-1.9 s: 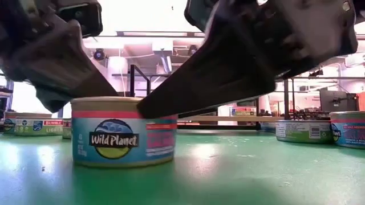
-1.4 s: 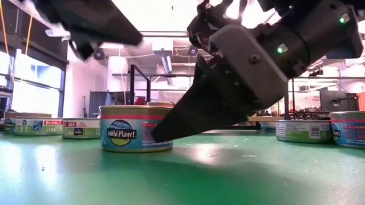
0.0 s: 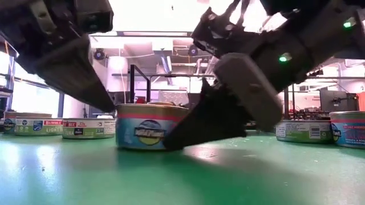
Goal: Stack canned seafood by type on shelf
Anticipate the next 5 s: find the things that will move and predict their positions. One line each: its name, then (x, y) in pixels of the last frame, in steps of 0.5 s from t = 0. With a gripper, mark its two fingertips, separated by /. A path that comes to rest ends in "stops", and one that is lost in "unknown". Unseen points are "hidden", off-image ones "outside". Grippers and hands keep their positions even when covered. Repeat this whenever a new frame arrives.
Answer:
blue Wild Planet salmon can: (152, 127) (154, 125) (156, 124) (156, 127) (159, 129) (154, 129) (165, 129) (176, 129) (171, 130) (166, 130) (160, 129)
robot's left gripper: (111, 108)/(111, 108) (110, 110)/(110, 110) (129, 128)/(129, 128) (136, 134)/(136, 134) (102, 121)/(102, 121) (114, 109)/(114, 109) (118, 107)/(118, 107) (118, 107)/(118, 107) (124, 100)/(124, 100) (160, 116)/(160, 116) (163, 80)/(163, 80)
robot's right gripper: (169, 144)/(180, 131) (179, 130)/(183, 125) (165, 122)/(168, 123) (162, 137)/(170, 129) (182, 148)/(187, 136) (171, 150)/(170, 143) (160, 140)/(162, 130) (190, 145)/(189, 123) (196, 121)/(193, 122) (172, 125)/(174, 121) (181, 150)/(183, 141)

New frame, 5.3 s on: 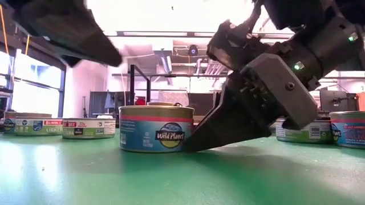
blue Wild Planet salmon can: (156, 129) (156, 129) (156, 129) (156, 129) (156, 129) (152, 129) (147, 128) (142, 127) (137, 125) (132, 124) (128, 128)
robot's left gripper: (118, 61)/(118, 61) (105, 100)/(105, 100) (118, 112)/(118, 112) (118, 110)/(118, 110) (122, 104)/(122, 104) (142, 119)/(142, 119) (147, 69)/(147, 69) (91, 94)/(91, 94) (112, 126)/(112, 126) (133, 140)/(133, 140) (85, 117)/(85, 117)
robot's right gripper: (188, 149)/(190, 142) (227, 67)/(217, 71) (172, 58)/(169, 73) (180, 94)/(174, 98) (178, 122)/(178, 120) (157, 122)/(163, 123) (169, 143)/(175, 138) (171, 139)/(175, 136) (164, 127)/(164, 127) (159, 129)/(157, 133) (167, 124)/(173, 119)

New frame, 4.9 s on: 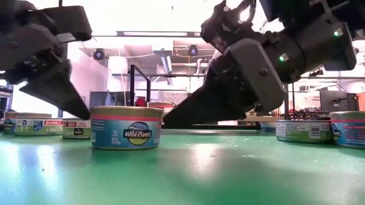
blue Wild Planet salmon can: (126, 128) (136, 128) (146, 128) (152, 128) (154, 128) (157, 128) (156, 128) (175, 105) (192, 111) (201, 116) (204, 115)
robot's left gripper: (88, 117)/(88, 117) (102, 129)/(102, 129) (125, 126)/(125, 126) (131, 123)/(131, 123) (128, 122)/(128, 122) (136, 120)/(136, 120) (136, 121)/(136, 121) (108, 112)/(108, 112) (109, 103)/(109, 103) (135, 93)/(135, 93) (143, 88)/(143, 88)
robot's right gripper: (166, 123)/(173, 117) (157, 116)/(161, 113) (152, 117)/(159, 116) (156, 136)/(165, 128) (156, 129)/(166, 124) (156, 137)/(166, 133) (155, 135)/(164, 130) (174, 97)/(183, 99) (185, 62)/(191, 68) (199, 95)/(204, 100) (239, 85)/(225, 97)

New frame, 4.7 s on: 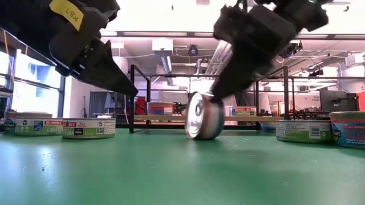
blue Wild Planet salmon can: (204, 116) (204, 115) (204, 115) (204, 115) (180, 111) (204, 111) (213, 114) (212, 114) (213, 114) (214, 125) (214, 128)
robot's left gripper: (136, 93)/(136, 93) (156, 84)/(156, 84) (166, 87)/(166, 87) (161, 83)/(161, 83) (146, 48)/(146, 48) (145, 47)/(145, 47) (145, 46)/(145, 46) (145, 46)/(145, 46) (153, 53)/(153, 53) (154, 55)/(154, 55) (153, 57)/(153, 57)
robot's right gripper: (214, 94)/(213, 104) (228, 78)/(227, 84) (205, 101)/(219, 106) (205, 113)/(212, 116) (186, 103)/(191, 117) (188, 117)/(195, 135) (210, 96)/(217, 110) (223, 70)/(229, 83) (211, 93)/(218, 96) (209, 114)/(212, 115) (213, 74)/(214, 75)

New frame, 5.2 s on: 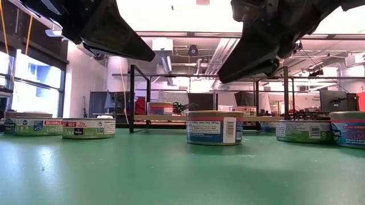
blue Wild Planet salmon can: (214, 128) (214, 128) (214, 128) (214, 128) (214, 128) (214, 128) (209, 128) (191, 128) (170, 128) (175, 128) (176, 122)
robot's left gripper: (153, 57)/(153, 57) (153, 57)/(153, 57) (153, 57)/(153, 57) (153, 57)/(153, 57) (154, 56)/(154, 56) (155, 54)/(155, 54) (161, 73)/(161, 73) (157, 102)/(157, 102) (127, 90)/(127, 90) (143, 118)/(143, 118) (148, 113)/(148, 113)
robot's right gripper: (221, 75)/(222, 80) (207, 66)/(213, 77) (207, 66)/(213, 78) (207, 66)/(213, 78) (236, 46)/(217, 71) (244, 106)/(239, 111) (230, 124)/(228, 123) (213, 106)/(202, 115) (217, 124)/(204, 123) (194, 139)/(186, 138) (183, 130)/(179, 132)

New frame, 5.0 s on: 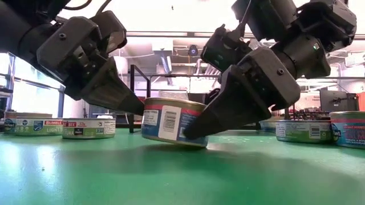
blue Wild Planet salmon can: (176, 122) (171, 123) (167, 123) (165, 124) (164, 126) (163, 127) (165, 125) (166, 118) (166, 125) (166, 127) (163, 124)
robot's left gripper: (148, 113)/(148, 113) (147, 113)/(147, 113) (132, 94)/(132, 94) (126, 110)/(126, 110) (136, 114)/(136, 114) (140, 114)/(140, 114) (141, 110)/(141, 110) (141, 101)/(141, 101) (137, 106)/(137, 106) (137, 115)/(137, 115) (160, 127)/(160, 127)
robot's right gripper: (183, 130)/(179, 132) (177, 123)/(176, 127) (178, 129)/(182, 127) (189, 111)/(186, 114) (186, 124)/(182, 125) (171, 133)/(174, 133) (179, 135)/(180, 131) (187, 128)/(188, 128) (193, 130)/(192, 131) (181, 131)/(180, 127) (170, 128)/(175, 126)

